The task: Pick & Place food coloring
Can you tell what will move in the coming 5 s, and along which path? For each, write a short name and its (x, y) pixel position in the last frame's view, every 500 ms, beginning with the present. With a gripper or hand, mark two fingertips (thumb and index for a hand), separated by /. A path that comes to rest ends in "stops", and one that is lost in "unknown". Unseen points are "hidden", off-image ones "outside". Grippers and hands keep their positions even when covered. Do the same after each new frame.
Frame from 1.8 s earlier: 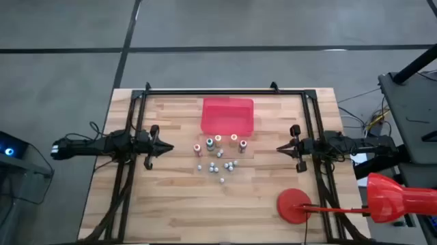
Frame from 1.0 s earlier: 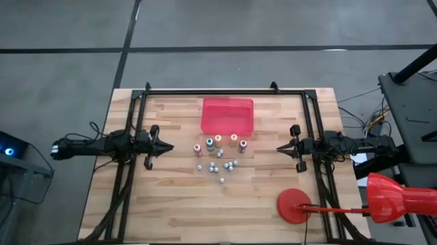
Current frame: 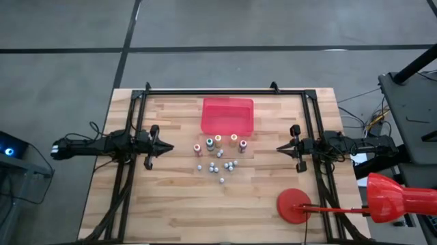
robot's right gripper: (277, 150)/(277, 149) (277, 150)/(277, 149) (277, 150)/(277, 149) (277, 150)/(277, 149) (277, 149)/(277, 149) (280, 146)/(280, 145) (301, 128)/(301, 128) (327, 114)/(327, 114) (357, 94)/(357, 93) (377, 69)/(377, 68) (355, 61)/(355, 60)

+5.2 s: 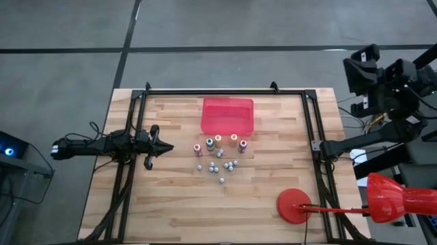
robot's right gripper: (343, 62)/(343, 61) (316, 76)/(316, 75) (297, 95)/(297, 94) (289, 104)/(289, 103) (277, 119)/(277, 119) (267, 126)/(267, 125) (261, 129)/(261, 129) (264, 129)/(264, 129) (263, 128)/(263, 128) (260, 130)/(260, 130) (255, 133)/(255, 130)

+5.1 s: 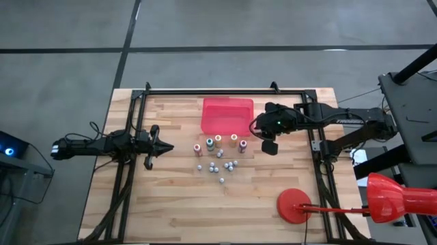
robot's right gripper: (255, 134)/(255, 130) (249, 140)/(250, 130) (242, 142)/(243, 133) (241, 145)/(242, 136) (241, 145)/(242, 135) (243, 147)/(244, 137) (243, 149)/(243, 140) stops

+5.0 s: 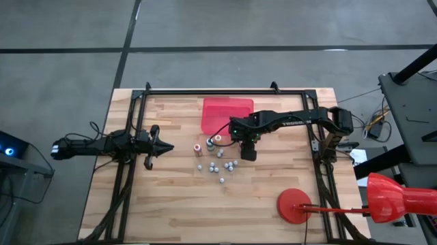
purple food coloring bottle: (242, 146) (244, 143) (244, 137) (239, 125) (234, 112) (236, 106) hidden hidden hidden hidden hidden
human hand: outside outside outside outside outside outside (242, 244)/(249, 238) (241, 237)/(244, 231) stops
robot's right gripper: (243, 147)/(243, 143) (249, 145)/(249, 141) (247, 137)/(247, 132) (239, 122)/(240, 118) (237, 111)/(238, 107) (238, 107)/(238, 103) (236, 104)/(237, 101) stops

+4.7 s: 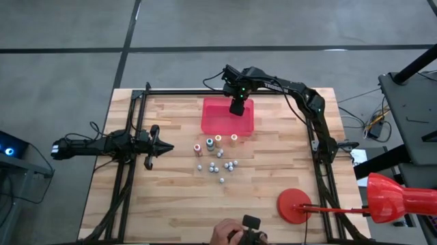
human hand: (241, 233)/(244, 228) (241, 233)/(244, 228) (249, 241)/(251, 235) outside outside outside outside outside outside outside outside
robot's right gripper: (235, 105)/(236, 101) (234, 106)/(236, 100) (237, 103)/(239, 97) (236, 107)/(237, 100) (234, 117)/(234, 110) (235, 129)/(234, 121) (237, 137)/(235, 130) (233, 139)/(232, 131) (233, 137)/(233, 130) (234, 134)/(234, 127) (236, 132)/(236, 125)

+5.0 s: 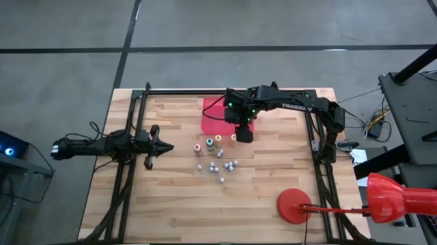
robot's right gripper: (236, 132)/(236, 125) (236, 135)/(235, 127) (236, 139)/(235, 132) (235, 140)/(234, 134) (233, 141)/(232, 134) (233, 141)/(232, 134) (233, 140)/(233, 136) (234, 138)/(234, 134) (240, 126)/(240, 122) (246, 110)/(246, 106) (246, 104)/(247, 100)

